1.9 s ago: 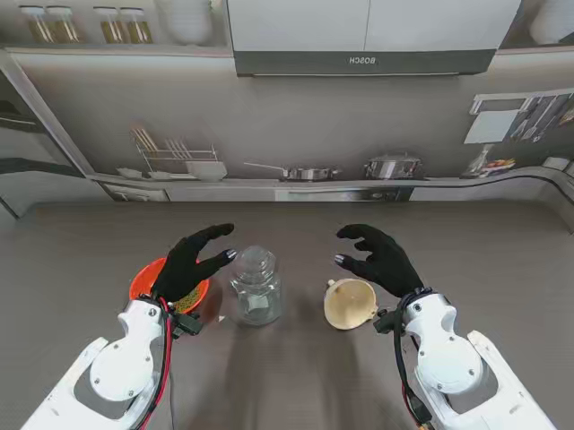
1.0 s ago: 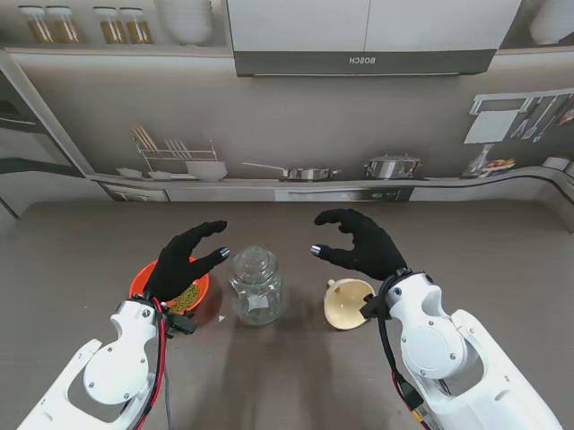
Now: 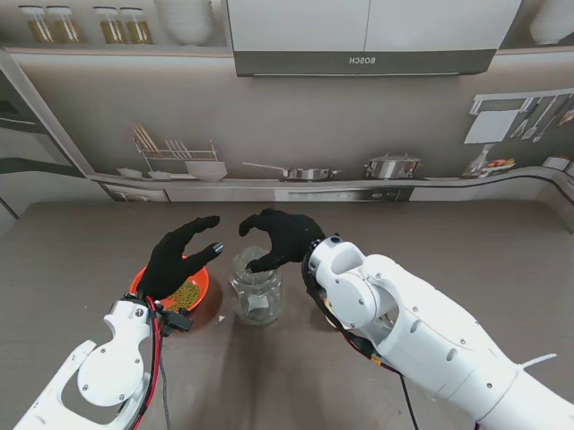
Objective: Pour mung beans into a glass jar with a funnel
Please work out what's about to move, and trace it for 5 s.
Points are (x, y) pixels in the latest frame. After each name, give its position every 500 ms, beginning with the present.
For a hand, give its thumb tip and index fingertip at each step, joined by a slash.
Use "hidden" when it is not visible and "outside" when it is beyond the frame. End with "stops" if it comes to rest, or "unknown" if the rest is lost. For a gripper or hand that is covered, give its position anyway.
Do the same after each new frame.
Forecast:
glass jar lid: (254, 263) (254, 263) (254, 263) (254, 263) (253, 263) (253, 262) (275, 253) (311, 239) (350, 251) (395, 280) (438, 307)
left: (222, 246)/(220, 219) (221, 246)/(218, 219) (221, 247)/(218, 219) (220, 248)/(218, 221) (220, 249)/(219, 222) (221, 249)/(219, 224) (222, 249)/(221, 224) (224, 248)/(223, 224) (227, 249)/(227, 226) (233, 252)/(232, 229) (238, 254)/(238, 232)
right: (247, 268)/(241, 234) (247, 276)/(239, 247) (247, 279)/(238, 249) (246, 278)/(238, 249) (244, 277)/(240, 247) (243, 276)/(243, 245) (262, 266)/(266, 235) (296, 250)/(304, 219) (335, 260)/(345, 231) (379, 288)/(390, 260) (422, 315)/(433, 288)

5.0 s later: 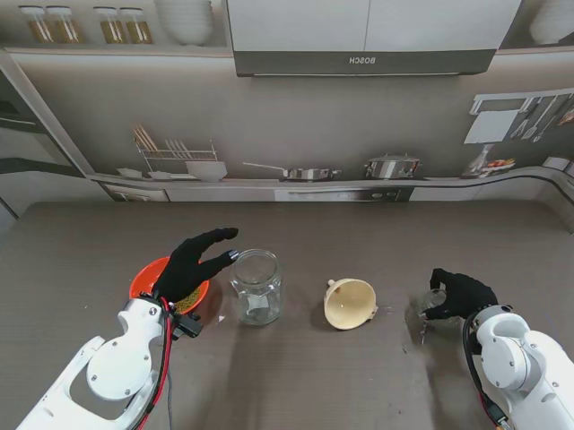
cream plastic funnel: (350, 304) (350, 304) (350, 304) (350, 304) (350, 304) (350, 304) (344, 301) (342, 300) (341, 298) (335, 278) (309, 245)
left: (238, 254)/(238, 232) (238, 254)/(238, 233) (237, 255)/(237, 233) (236, 255)/(236, 234) (233, 255)/(233, 233) (231, 254)/(231, 233) (229, 254)/(229, 233) (228, 254)/(229, 233) (228, 254)/(229, 232) (226, 252)/(226, 231) (220, 249)/(220, 227)
right: (422, 315)/(433, 288) (429, 321)/(434, 294) (435, 326)/(431, 297) (434, 320)/(428, 284) (399, 291)/(400, 254) (364, 277)/(367, 241) (354, 279)/(356, 246) (347, 287)/(348, 255) (340, 284)/(342, 267) (334, 263)/(340, 250) (312, 230)/(320, 215)

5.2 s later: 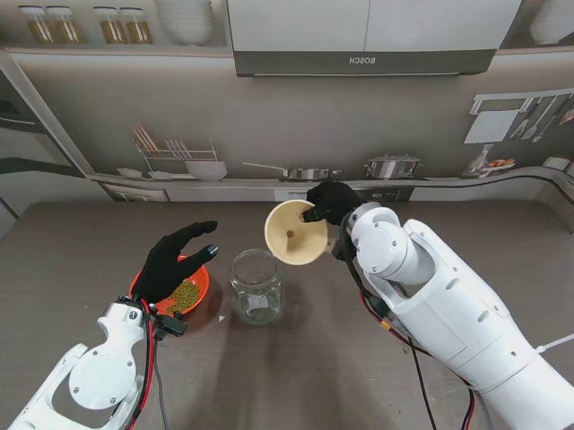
cream plastic funnel: (297, 232) (270, 242) (259, 259) (257, 257) stops
left: (217, 248)/(217, 225) (210, 245)/(209, 220) (207, 244)/(206, 219) (209, 244)/(208, 220) (211, 245)/(211, 221) (213, 246)/(213, 222) (216, 247)/(216, 223) (222, 249)/(223, 225) (229, 251)/(231, 228) (201, 246)/(200, 225) (180, 246)/(177, 227)
right: (300, 217)/(309, 201) (274, 227)/(281, 210) (263, 243)/(268, 226) (259, 242)/(267, 227) (256, 241)/(266, 228) (256, 236)/(267, 214) (267, 231)/(275, 201) (271, 247)/(276, 212) (274, 270)/(275, 230) stops

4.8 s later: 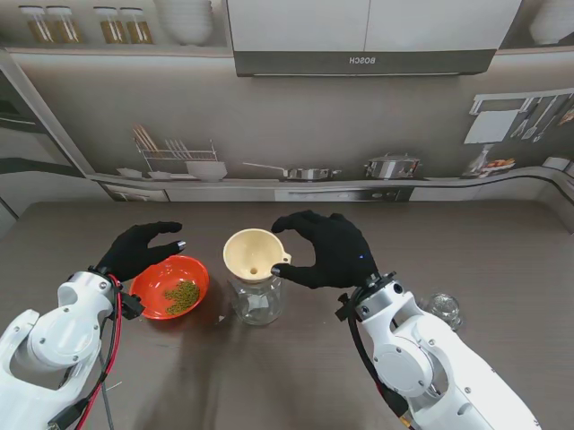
left: (185, 244)/(182, 226) (171, 250)/(169, 229) (171, 261)/(171, 236) (171, 265)/(172, 243) (172, 269)/(174, 247) (174, 273)/(175, 252) (172, 276)/(172, 257) (170, 279)/(170, 259) (170, 279)/(169, 259) (167, 282)/(166, 262) (164, 286)/(163, 265)

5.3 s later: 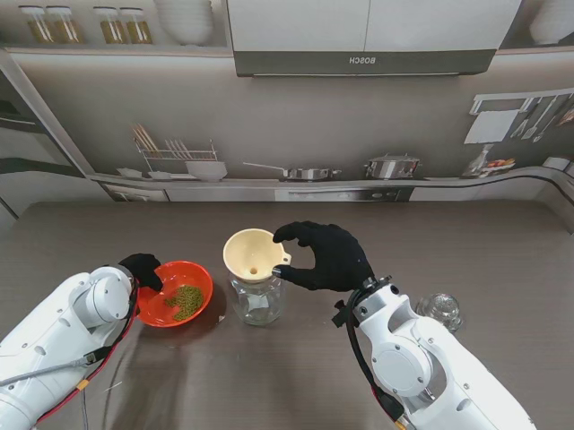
orange plastic bowl: (173, 293) (177, 291) (180, 288) (178, 285) (177, 279) (175, 269) (172, 252) (174, 232) (182, 213) (199, 201) (219, 198)
green mung beans: (187, 302) (190, 299) (193, 296) (191, 292) (190, 284) (188, 273) (187, 258) (190, 243) (198, 227) (213, 216) (230, 213)
left: (162, 288)/(161, 267) (167, 283)/(164, 265) (169, 279)/(163, 264) (165, 276)/(157, 262) (162, 268)/(154, 255) (159, 257)/(149, 244) (155, 239)/(145, 226) (157, 219)/(146, 206) (165, 199)/(153, 186) (182, 184)/(170, 168) (204, 178)/(194, 162)

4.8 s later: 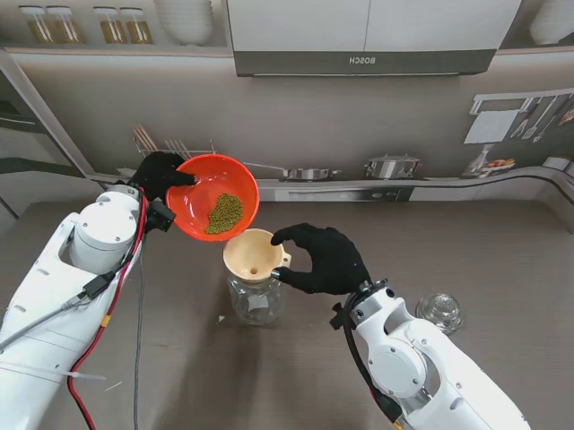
orange plastic bowl: (213, 198) (229, 198) (238, 201) (241, 201) (246, 202) (248, 206) (249, 208) (251, 212) (251, 213) (253, 209) (249, 208)
green mung beans: (225, 213) (239, 213) (245, 220) (248, 222) (250, 223) (252, 233) (253, 241) (254, 262) (257, 298) (258, 306) (258, 306)
left: (197, 179)/(187, 163) (214, 176)/(205, 159) (226, 176)/(220, 160) (231, 174)/(226, 159) (237, 173)/(234, 158) (241, 176)/(239, 161) (244, 178)/(243, 163) (248, 180)/(248, 166) (249, 181)/(249, 167) (244, 177)/(243, 162) (237, 177)/(234, 162)

